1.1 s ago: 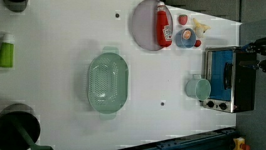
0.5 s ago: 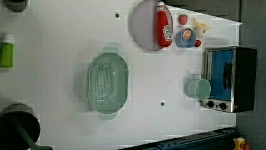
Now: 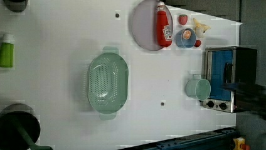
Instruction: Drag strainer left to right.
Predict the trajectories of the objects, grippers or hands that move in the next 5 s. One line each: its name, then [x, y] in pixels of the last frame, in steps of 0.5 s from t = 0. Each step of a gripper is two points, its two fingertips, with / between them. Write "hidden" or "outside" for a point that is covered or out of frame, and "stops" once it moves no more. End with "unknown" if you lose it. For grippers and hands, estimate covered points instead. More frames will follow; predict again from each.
green strainer: [108, 83] [108, 83] [108, 83] [109, 84] [112, 84] [117, 84] [131, 83] [144, 82] [153, 79] [163, 78] [172, 77]
black robot gripper: [222, 87]/[231, 90] [175, 83]/[184, 94] [129, 79]/[136, 97] [111, 78]/[118, 98] [113, 78]/[119, 97] [121, 74]/[125, 93] [133, 74]/[136, 93] [144, 74]/[146, 92] [154, 72]/[155, 90] [164, 71]/[165, 88] [173, 71]/[174, 87]

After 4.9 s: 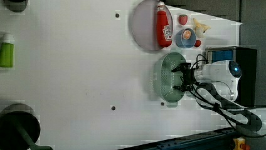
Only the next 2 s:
green strainer: [170, 77] [176, 78] [180, 80] stops
black robot gripper: [171, 71]/[173, 87] [177, 72]/[179, 88] [182, 73]/[187, 89] [203, 71]/[211, 90] [236, 66]/[244, 88]

